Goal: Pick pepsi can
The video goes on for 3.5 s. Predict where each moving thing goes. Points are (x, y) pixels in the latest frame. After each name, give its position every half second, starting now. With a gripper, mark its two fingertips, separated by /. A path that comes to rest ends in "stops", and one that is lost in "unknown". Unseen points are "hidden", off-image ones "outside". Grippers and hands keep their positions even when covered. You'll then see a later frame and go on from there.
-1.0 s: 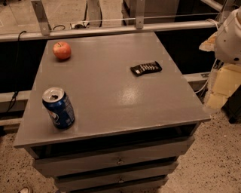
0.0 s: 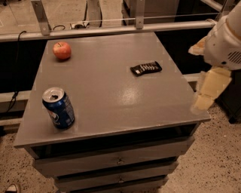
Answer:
blue pepsi can: (59, 108) (59, 108) (59, 108) (59, 108) (59, 108) (58, 109) (54, 111) (65, 95)
robot gripper: (195, 111)/(189, 51) (154, 114)/(152, 61) (113, 118)/(114, 70) (90, 126)/(95, 77) (67, 134)/(75, 85) (49, 136)/(59, 92) (38, 126)/(50, 98) (51, 105)/(61, 83)

